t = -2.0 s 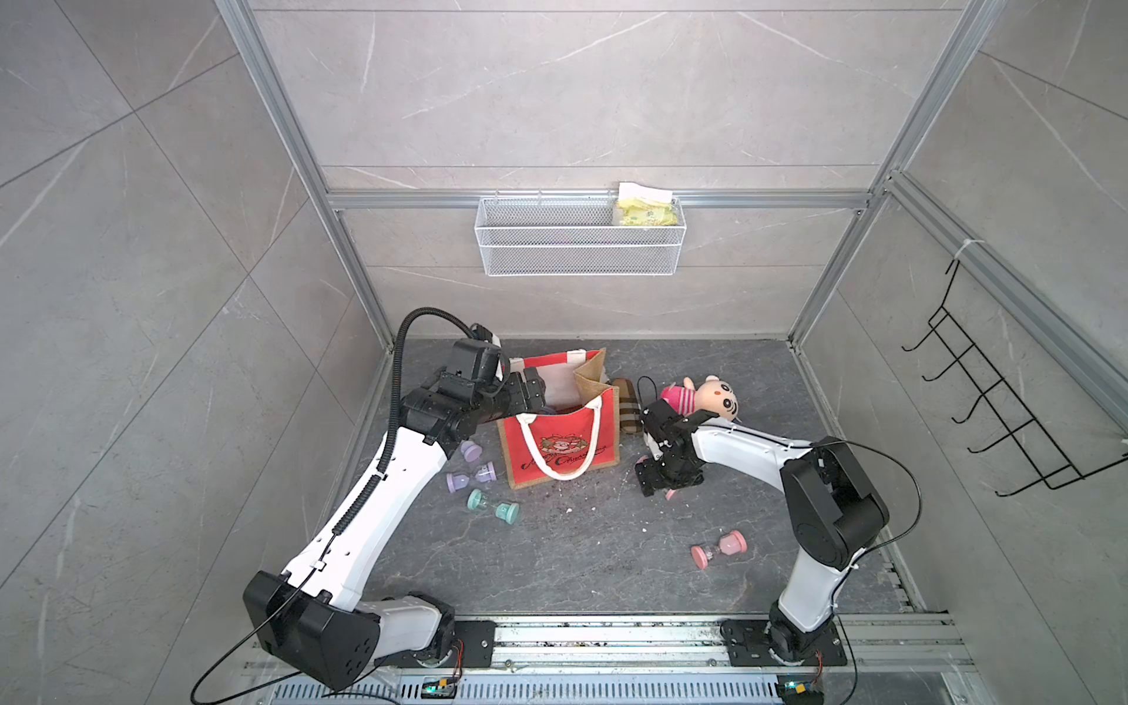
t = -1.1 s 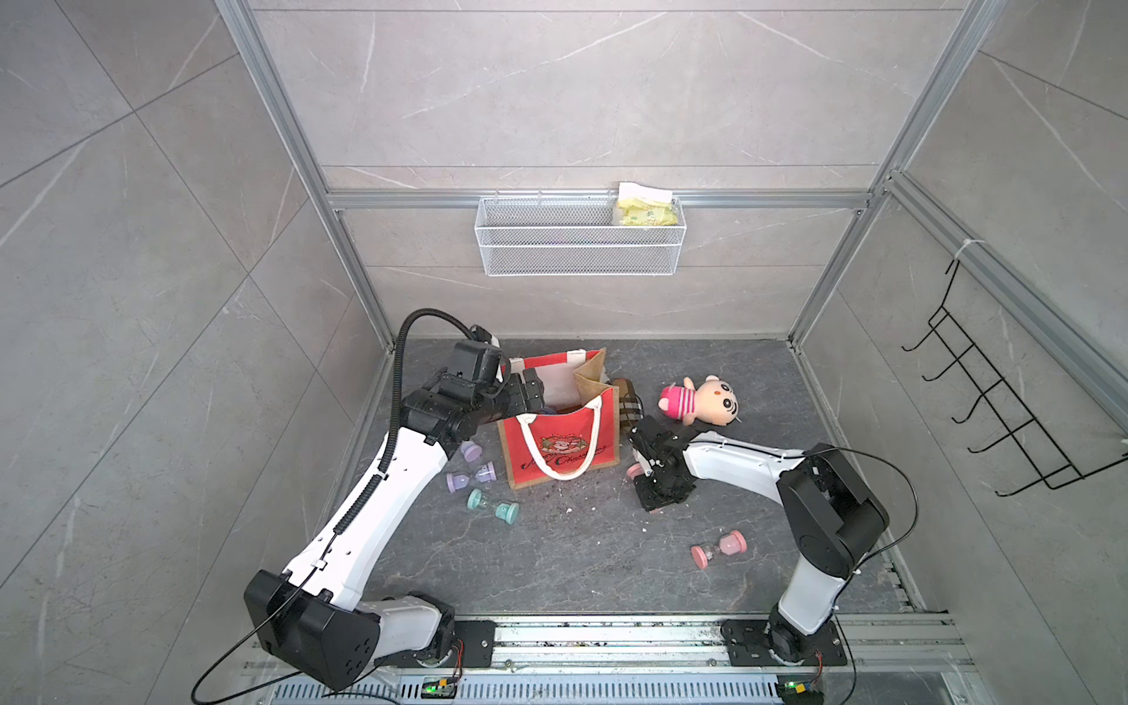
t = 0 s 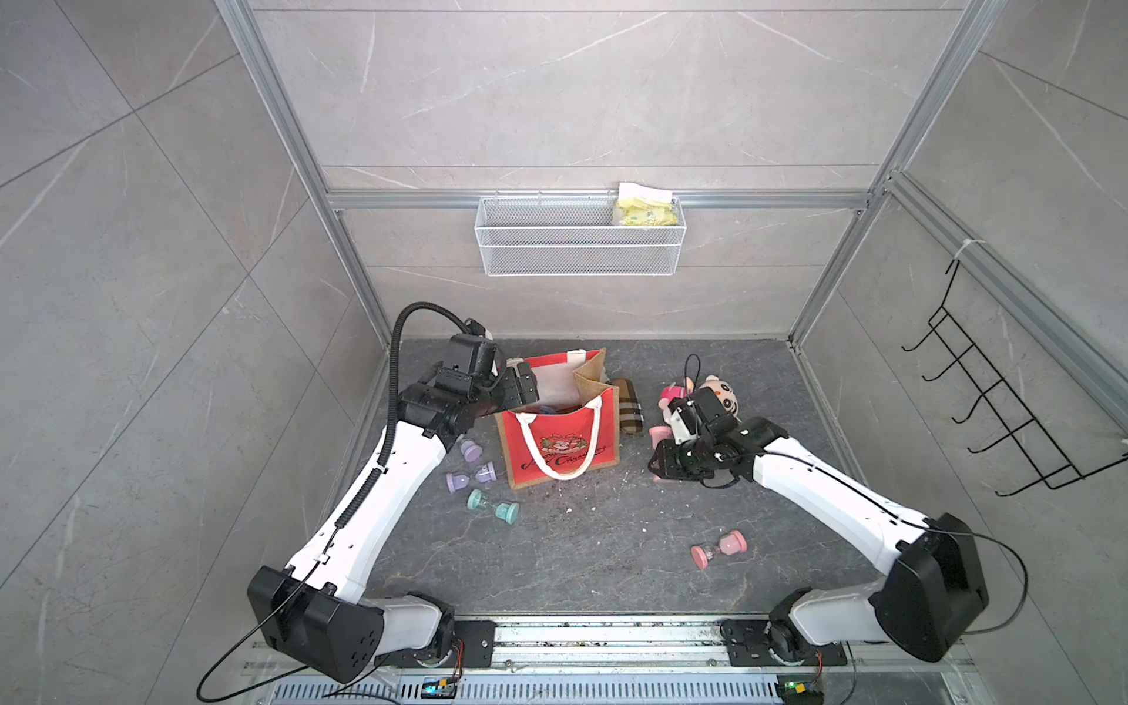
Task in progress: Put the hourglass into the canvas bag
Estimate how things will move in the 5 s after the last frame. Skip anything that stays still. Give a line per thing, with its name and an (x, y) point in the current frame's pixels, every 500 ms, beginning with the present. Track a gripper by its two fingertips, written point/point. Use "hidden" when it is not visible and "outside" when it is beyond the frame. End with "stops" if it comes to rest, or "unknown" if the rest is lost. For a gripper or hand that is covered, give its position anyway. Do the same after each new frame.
pink hourglass: (661, 451) (613, 416) (564, 382) (552, 382) hidden hidden hidden hidden hidden hidden hidden
robot's left gripper: (487, 393)/(533, 379) (491, 383)/(523, 371) (506, 382)/(516, 378) (511, 379)/(512, 379) (513, 380)/(514, 379) (513, 380)/(514, 379) (513, 380)/(514, 379) (514, 380)/(515, 380) (519, 381)/(519, 381) stops
robot's right gripper: (650, 467)/(665, 469) (602, 399)/(617, 399) (543, 384)/(558, 382) (546, 407)/(561, 404) (545, 428)/(560, 424) (544, 427)/(563, 422) (538, 411)/(566, 404) (593, 371)/(634, 369) (673, 425)/(715, 428) (683, 461)/(723, 451) (678, 464)/(715, 450)

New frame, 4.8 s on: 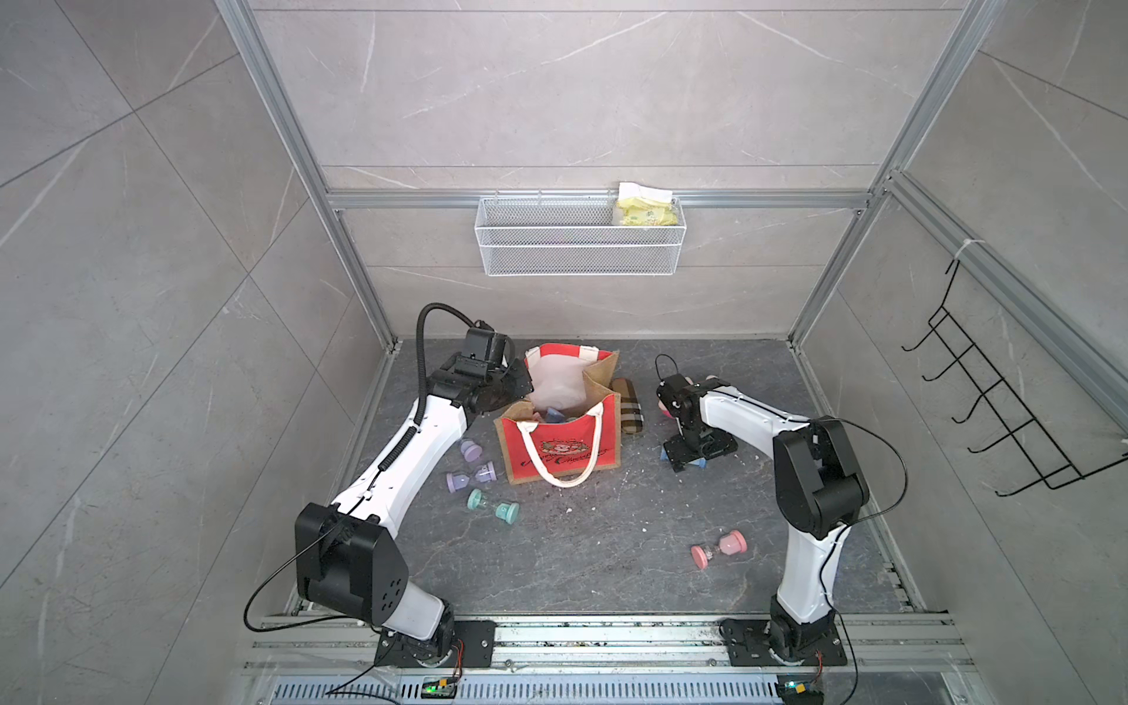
blue hourglass: (684, 455) (678, 453) (659, 451) (651, 452) (640, 456) (640, 458) (641, 462) (643, 461) (643, 429) (643, 398) (595, 391)
robot's right gripper: (683, 468)/(721, 454) (670, 465)/(702, 453) (655, 469)/(683, 461) (651, 458)/(678, 448) (638, 475)/(659, 464) (635, 481)/(655, 470) (639, 485)/(654, 477) (645, 488)/(661, 484) (660, 468)/(677, 465) (653, 415)/(672, 412) (582, 400)/(601, 394)

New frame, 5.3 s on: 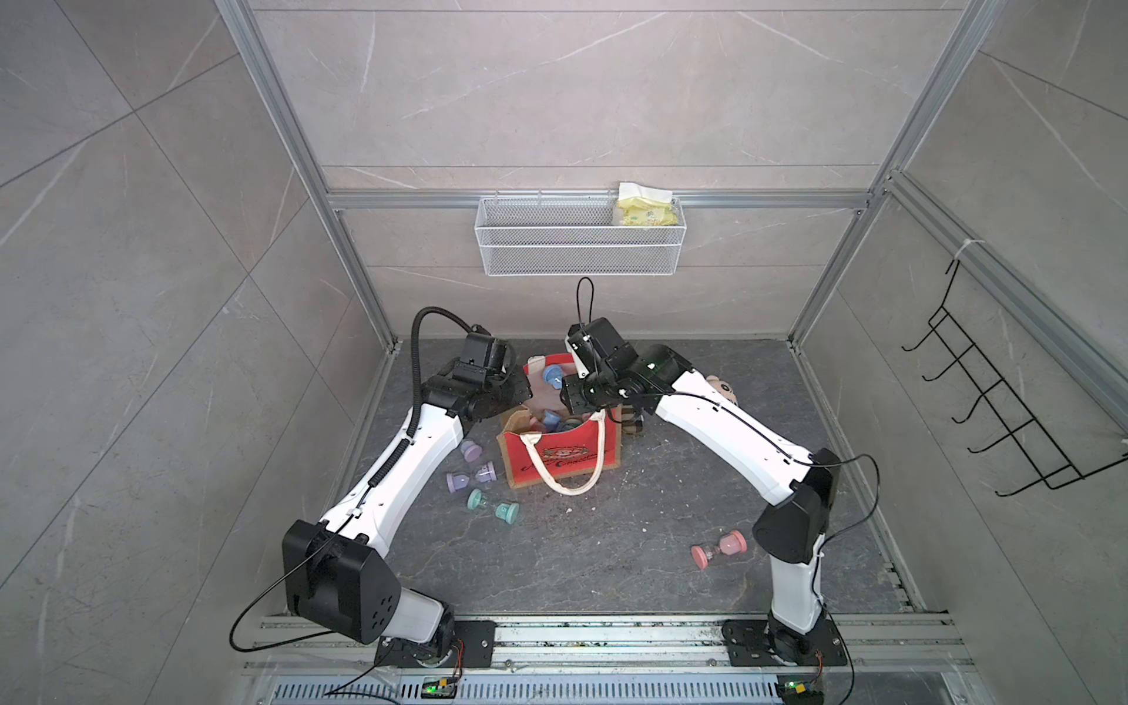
blue hourglass: (562, 391) (554, 408) (553, 414) (553, 416) (553, 418) (553, 419) hidden hidden hidden hidden hidden
robot's left gripper: (521, 388)/(522, 388) (516, 386)/(517, 386) (515, 385)/(516, 385) (517, 386)/(518, 385) (513, 383)/(522, 378) (500, 379)/(530, 366) (510, 396)/(557, 389) (532, 410)/(579, 410) stops
robot's right gripper: (563, 398)/(582, 394) (551, 412)/(569, 407) (550, 413)/(569, 408) (545, 415)/(573, 407) (546, 396)/(582, 388) (599, 397)/(647, 393) (701, 488)/(754, 504) (686, 541)/(728, 573) (684, 550)/(712, 580) (690, 554)/(710, 576) (695, 555)/(709, 569)

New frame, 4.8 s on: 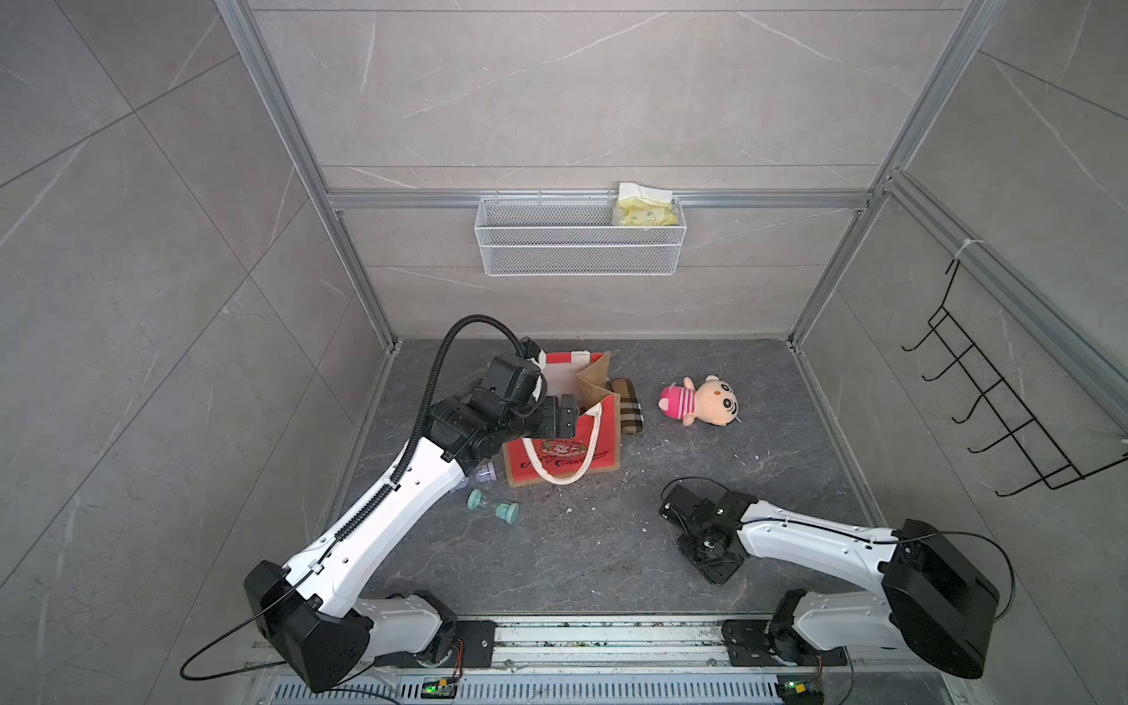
robot's left gripper: (528, 410)/(576, 411) (525, 409)/(573, 409) (493, 389)/(541, 383) (486, 380)/(518, 367) (502, 379)/(514, 373) (507, 376)/(508, 375) (512, 374)/(513, 374) (512, 374)/(513, 374) (512, 374)/(513, 374) (509, 374)/(511, 374) (485, 376)/(513, 361)
robot's right gripper: (694, 557)/(708, 572) (690, 529)/(705, 542) (668, 448)/(686, 456) (585, 397)/(602, 397) (541, 386)/(557, 385) (547, 410)/(564, 408) (547, 429)/(563, 427) (539, 426)/(559, 424) (537, 420)/(567, 416) (550, 392)/(585, 386) (507, 503)/(537, 471)

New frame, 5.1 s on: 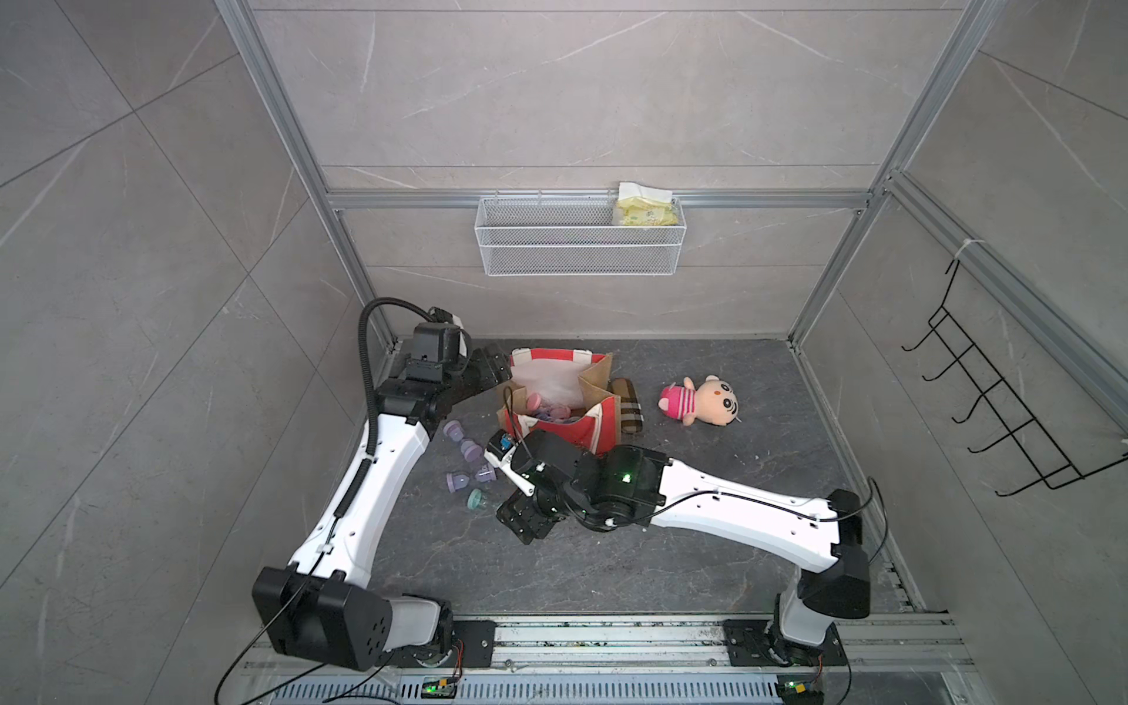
teal hourglass: (493, 506) hidden (493, 506) (492, 507) (490, 507) (493, 505) (496, 501) (519, 450) (546, 387) (554, 369) (552, 384)
robot's left gripper: (474, 376)/(508, 359) (412, 424)/(461, 399) (408, 437)/(458, 413) (409, 438)/(459, 414) (413, 436)/(462, 412) (413, 436)/(462, 412) (405, 424)/(455, 399) (395, 401)/(447, 374) (461, 382)/(498, 364) (498, 384)/(523, 372) (511, 380)/(519, 376)
robot's right gripper: (499, 519)/(528, 485) (492, 543)/(516, 510) (488, 527)/(513, 497) (492, 527)/(511, 503) (497, 527)/(510, 510) (498, 529)/(510, 513) (505, 530)/(518, 514) (520, 471)/(537, 458) (552, 390)/(571, 386) (541, 383)/(560, 381) (549, 408)/(567, 406)

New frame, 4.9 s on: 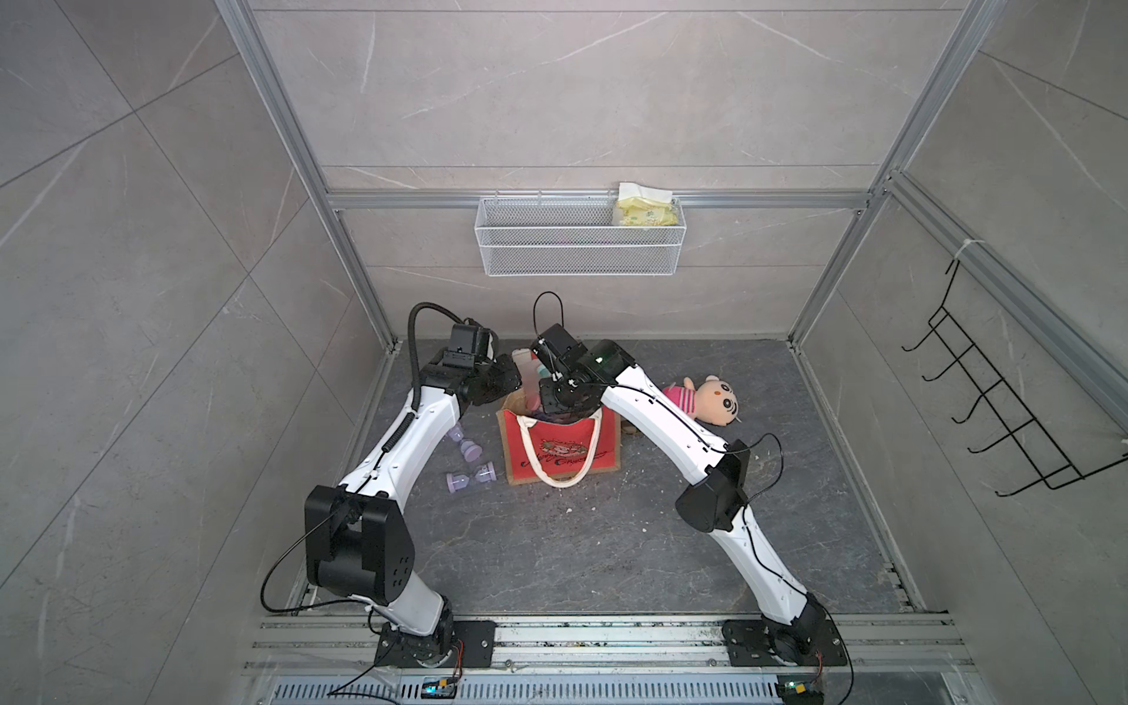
teal hourglass: (552, 384) hidden hidden hidden hidden (552, 416) hidden hidden (553, 414) stops
robot's left gripper: (510, 381)/(520, 376) (512, 381)/(515, 379) (510, 380)/(513, 379) (510, 380)/(513, 378) (508, 381)/(516, 377) (492, 382)/(519, 368) (418, 417)/(466, 393) (358, 466)/(410, 434) (341, 486)/(383, 444) (349, 483)/(389, 438) (354, 483)/(392, 439)
robot's right gripper: (548, 404)/(566, 402) (549, 424)/(566, 421) (549, 427)/(567, 424) (548, 427)/(569, 423) (542, 410)/(574, 405) (542, 388)/(582, 381) (466, 449)/(506, 422) (440, 480)/(476, 452) (444, 483)/(478, 456) (449, 489)/(481, 459) (453, 495)/(483, 464)

